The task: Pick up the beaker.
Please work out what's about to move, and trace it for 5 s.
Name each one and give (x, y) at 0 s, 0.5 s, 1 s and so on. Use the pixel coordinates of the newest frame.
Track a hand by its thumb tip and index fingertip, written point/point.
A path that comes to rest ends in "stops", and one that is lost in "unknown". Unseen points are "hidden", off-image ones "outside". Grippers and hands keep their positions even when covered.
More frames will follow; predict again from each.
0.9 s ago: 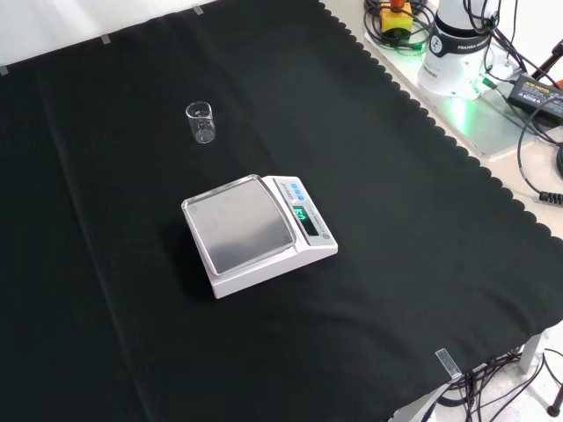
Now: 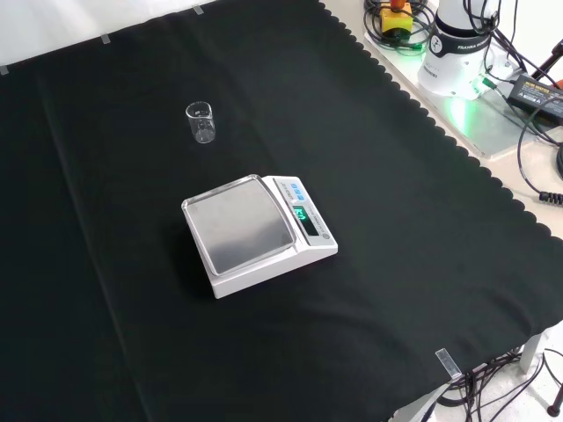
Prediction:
white robot hand: outside outside outside (228, 16)/(153, 1) (205, 21)/(135, 10) (193, 65)/(129, 55) (192, 85)/(132, 81) (203, 96)/(144, 95) (216, 104)/(157, 107) (228, 114)/(168, 118) (235, 118)/(173, 122)

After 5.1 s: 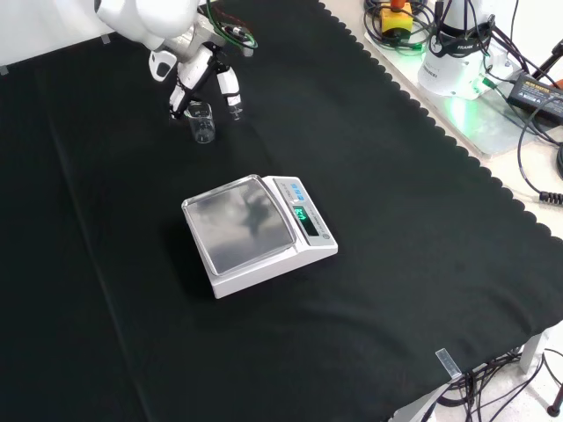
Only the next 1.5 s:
white robot hand: (237, 119)/(174, 122) (233, 119)/(188, 117) (227, 122)/(188, 113) (224, 118)/(187, 106)

